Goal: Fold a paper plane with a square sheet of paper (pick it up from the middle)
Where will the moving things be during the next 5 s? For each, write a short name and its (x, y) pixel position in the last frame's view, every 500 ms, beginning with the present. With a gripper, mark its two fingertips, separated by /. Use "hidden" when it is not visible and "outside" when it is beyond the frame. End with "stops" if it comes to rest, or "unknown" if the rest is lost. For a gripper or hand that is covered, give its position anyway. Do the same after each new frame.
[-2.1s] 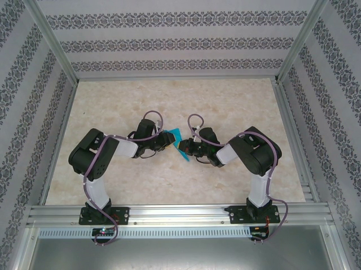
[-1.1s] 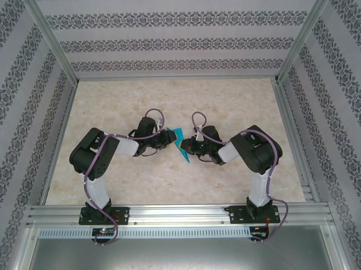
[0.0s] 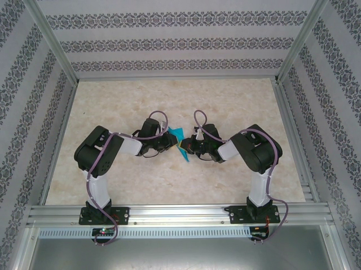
robot's left gripper: (177, 143)/(178, 142) (176, 143)/(177, 143) (176, 143)/(177, 143) (177, 143)/(178, 142) (179, 144)/(181, 142) (179, 145)/(180, 144) (179, 145)/(180, 144) (179, 144)/(182, 143) (183, 145)/(185, 144) (182, 147)/(183, 146) (181, 147)/(182, 146)
robot's right gripper: (179, 146)/(179, 146) (178, 146)/(179, 147) (181, 149)/(182, 150) (183, 151)/(183, 151) (183, 150)/(183, 150) (183, 150)/(184, 151) (183, 151)/(185, 152) (185, 152)/(185, 152) (185, 152)/(185, 152) (185, 152)/(185, 152) (187, 155)/(187, 155)

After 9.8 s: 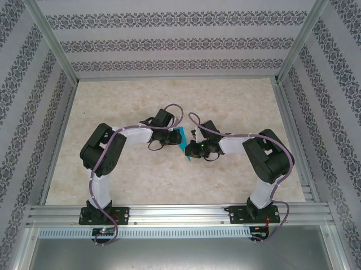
turquoise folded paper: (180, 140) (180, 140) (180, 140) (180, 140) (180, 140) (180, 140) (182, 141) (182, 141) (178, 138) (173, 134) (176, 137)
robot's left gripper: (179, 142)/(180, 141) (179, 141)/(180, 141) (177, 139)/(178, 139) (172, 134)/(173, 134) (166, 128)/(167, 127) (158, 123)/(158, 123) (182, 138)/(183, 137) (184, 142)/(185, 141) (174, 134)/(175, 133) (168, 129)/(168, 128) (181, 140)/(181, 140)
robot's right gripper: (185, 155)/(185, 155) (185, 155)/(185, 155) (185, 155)/(186, 155) (185, 155)/(186, 156) (185, 155)/(186, 155) (185, 155)/(186, 156) (186, 157)/(187, 157) (186, 157)/(187, 157) (187, 157)/(188, 157) (189, 159)/(190, 159) (178, 147)/(178, 147)

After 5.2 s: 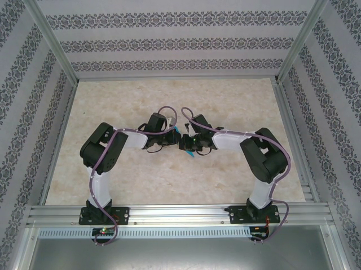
robot's left gripper: (180, 140)/(181, 140) (180, 140)/(181, 140) (181, 141)/(182, 141) (181, 140)/(184, 139) (157, 132)/(167, 127) (140, 143)/(153, 135) (137, 144)/(152, 136) (136, 144)/(153, 136) (142, 146)/(156, 137) (162, 148)/(170, 142) (168, 144)/(171, 142)
robot's right gripper: (179, 147)/(180, 148) (182, 149)/(183, 149) (190, 154)/(190, 155) (194, 157)/(198, 158) (187, 139)/(193, 140) (179, 140)/(183, 141) (178, 141)/(182, 141) (179, 141)/(184, 141) (175, 145)/(180, 146) (176, 149)/(180, 149) (175, 144)/(179, 144)

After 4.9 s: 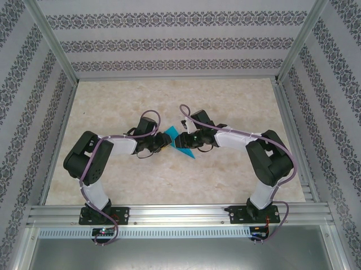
turquoise folded paper: (178, 141) (181, 142) (186, 143) (188, 145) (187, 147) (184, 149) (183, 150) (182, 151) (185, 150) (188, 150) (186, 152)
robot's left gripper: (167, 145)/(171, 142) (172, 142)/(172, 142) (187, 141)/(187, 141) (184, 141)/(184, 141) (179, 147)/(179, 147) (174, 149)/(174, 149) (172, 150)/(173, 150) (171, 151)/(173, 150) (165, 140)/(172, 138) (163, 147)/(171, 144) (165, 148)/(172, 145)
robot's right gripper: (175, 145)/(179, 145) (186, 139)/(196, 140) (197, 142)/(208, 144) (201, 138)/(212, 141) (195, 145)/(205, 148) (185, 145)/(193, 146) (179, 144)/(186, 144) (180, 147)/(182, 147) (187, 138)/(187, 138) (189, 145)/(190, 145) (183, 147)/(188, 147)

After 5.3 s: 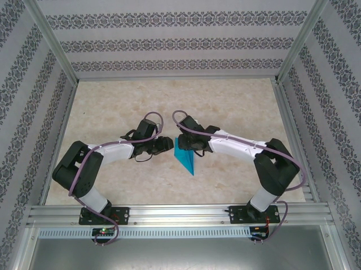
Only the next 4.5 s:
robot's left gripper: (167, 149)/(173, 146) (172, 150)/(177, 148) (176, 150)/(178, 149) (176, 152)/(178, 151) (177, 152)/(178, 151) (177, 152)/(178, 151) (177, 152)/(178, 151) (177, 152)/(178, 151) (176, 152)/(178, 151) (163, 144)/(168, 141)
robot's right gripper: (182, 143)/(189, 143) (188, 151)/(194, 151) (187, 153)/(192, 153) (187, 157)/(192, 157) (184, 161)/(191, 161) (184, 164)/(192, 164) (182, 164)/(193, 163) (184, 164)/(191, 163) (186, 162)/(189, 162) (187, 162)/(189, 162)

